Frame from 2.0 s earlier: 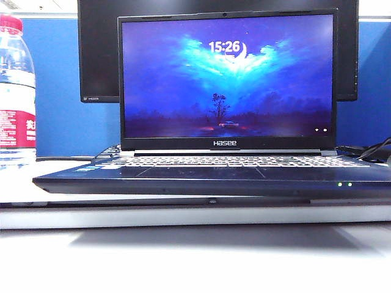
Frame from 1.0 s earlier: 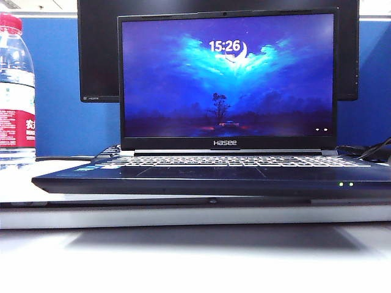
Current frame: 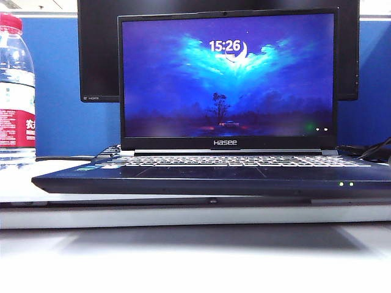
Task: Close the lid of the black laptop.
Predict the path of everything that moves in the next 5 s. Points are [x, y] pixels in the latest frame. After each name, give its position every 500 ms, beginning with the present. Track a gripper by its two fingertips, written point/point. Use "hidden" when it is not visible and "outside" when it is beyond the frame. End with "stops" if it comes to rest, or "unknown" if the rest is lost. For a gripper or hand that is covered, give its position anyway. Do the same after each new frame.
black laptop: [225, 110] [225, 110] [225, 110] [225, 110] [225, 110] [225, 110] [225, 109] [225, 107] [225, 105] [225, 103] [225, 101]
robot's left gripper: outside outside [172, 48]/[172, 48] [150, 110]/[150, 110] [142, 160]/[142, 160] [134, 185]/[134, 185] [129, 193]/[129, 193] [130, 192]/[130, 192] stops
robot's right gripper: outside outside [249, 11]/[249, 11] [252, 15]/[252, 15] [251, 20]/[251, 20] [249, 20]/[249, 20] [248, 22]/[248, 22] [240, 21]/[240, 21] [243, 27]/[243, 27] [256, 27]/[256, 27] [248, 29]/[248, 29]

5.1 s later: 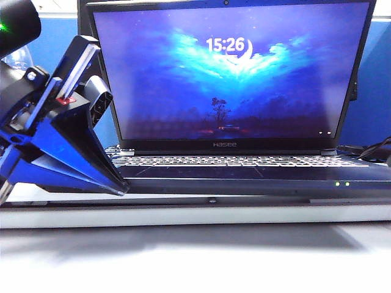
black laptop: [225, 101] [226, 101] [226, 102] [226, 104] [227, 108] [227, 112] [228, 112] [229, 111] stops
robot's left gripper: [131, 190]/[131, 190] [132, 190]/[132, 190] [133, 188]/[133, 188] [134, 187]/[134, 187] [135, 186]/[135, 186] [140, 178]/[140, 178] [152, 146]/[152, 146] [142, 170]/[142, 170] [139, 170]/[139, 170] [137, 138]/[137, 138] [132, 120]/[132, 120]
robot's right gripper: [248, 30]/[248, 30] [249, 31]/[249, 31] [242, 36]/[242, 36] [228, 56]/[228, 56] [236, 66]/[236, 66] [247, 69]/[247, 69] [250, 69]/[250, 69] [250, 70]/[250, 70] [245, 69]/[245, 69] stops

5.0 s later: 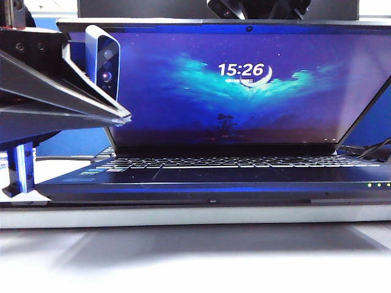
black laptop: [231, 110] [231, 110] [231, 110] [231, 110] [231, 110] [231, 110] [231, 111] [231, 117] [231, 120] [230, 132] [230, 141]
robot's left gripper: [132, 119]/[132, 119] [138, 156]/[138, 156] [135, 146]/[135, 146] [115, 141]/[115, 141] [52, 68]/[52, 68] outside outside outside outside [118, 3]/[118, 3] [112, 71]/[112, 71]
robot's right gripper: [245, 69]/[245, 69] [245, 69]/[245, 69] [240, 68]/[240, 68] [242, 62]/[242, 62] [242, 60]/[242, 60] [236, 56]/[236, 56] [227, 54]/[227, 54] [236, 57]/[236, 57] [255, 65]/[255, 65] [280, 94]/[280, 94] [270, 97]/[270, 97]

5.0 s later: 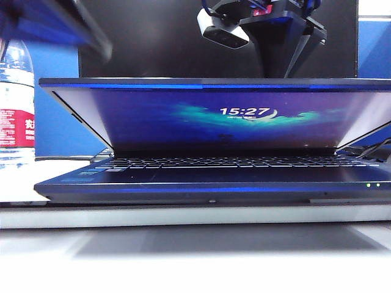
black laptop: [230, 140] [230, 150] [230, 173] [230, 176] stops
robot's left gripper: [113, 69]/[113, 69] [116, 114]/[116, 114] [115, 117]/[115, 117] [120, 125]/[120, 125] [125, 50]/[125, 50] outside outside outside outside outside outside
robot's right gripper: [270, 96]/[270, 96] [271, 101]/[271, 101] [278, 122]/[278, 122] [268, 121]/[268, 121] [216, 27]/[216, 27] outside outside outside outside outside outside

